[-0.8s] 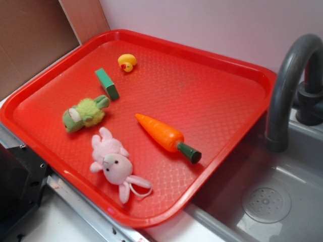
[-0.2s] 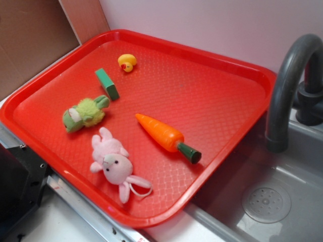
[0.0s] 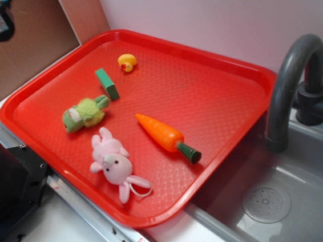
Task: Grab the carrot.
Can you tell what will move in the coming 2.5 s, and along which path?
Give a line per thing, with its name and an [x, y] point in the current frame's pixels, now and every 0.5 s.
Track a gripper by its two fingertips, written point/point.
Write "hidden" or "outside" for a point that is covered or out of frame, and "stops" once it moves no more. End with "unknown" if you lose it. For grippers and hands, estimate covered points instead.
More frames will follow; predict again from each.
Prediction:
robot's right gripper: [11, 14]/[16, 32] [90, 39]/[73, 66] [144, 70]/[112, 95] [163, 93]/[134, 122] [179, 123]/[152, 150] [186, 141]/[164, 165]

